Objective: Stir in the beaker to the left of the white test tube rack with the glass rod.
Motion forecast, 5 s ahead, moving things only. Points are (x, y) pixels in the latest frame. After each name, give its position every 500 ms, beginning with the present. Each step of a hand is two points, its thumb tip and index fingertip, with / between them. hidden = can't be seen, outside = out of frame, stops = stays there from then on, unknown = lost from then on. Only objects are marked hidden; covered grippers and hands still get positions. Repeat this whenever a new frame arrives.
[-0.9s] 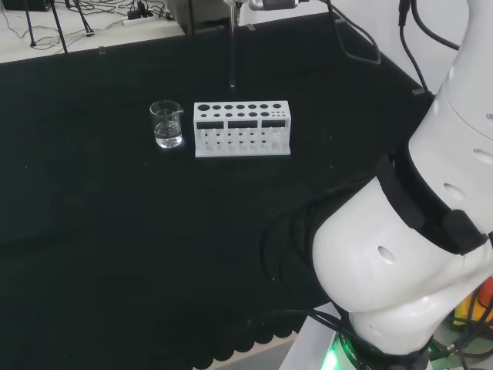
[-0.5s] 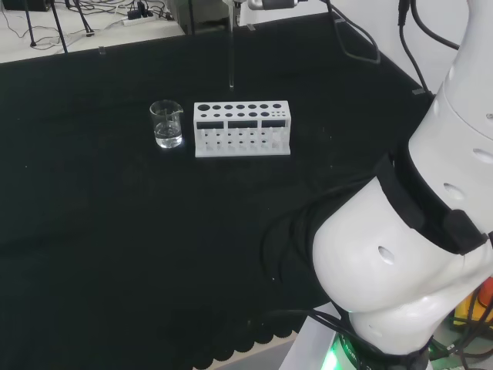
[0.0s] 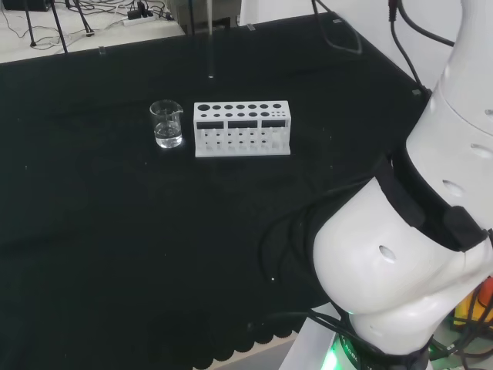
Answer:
glass rod: (210, 30) (182, 42) (162, 48) (148, 58) (155, 72) (159, 82) (160, 86) (161, 90) (162, 94) (160, 95) (161, 89)
robot hand: outside (183, 0)/(175, 0) (162, 8)/(153, 7) (149, 18)/(139, 16) (156, 32)/(147, 31) (161, 42)/(151, 42) (162, 46)/(152, 46) (163, 50)/(153, 50) (164, 53)/(154, 53) (161, 54)/(152, 54) (161, 48)/(152, 48)

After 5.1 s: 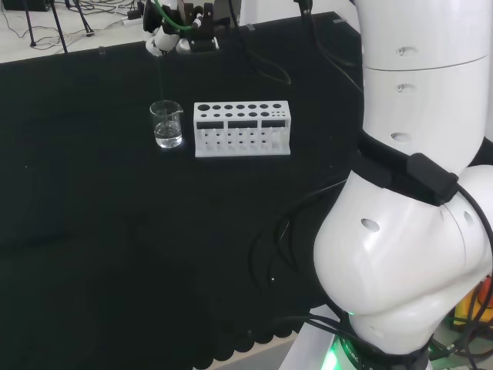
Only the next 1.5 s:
glass rod: (161, 88) (170, 92) (159, 96) (160, 93)
robot hand: (162, 47)/(153, 47) (173, 51)/(163, 51) (160, 55)/(151, 55) (160, 53)/(151, 53)

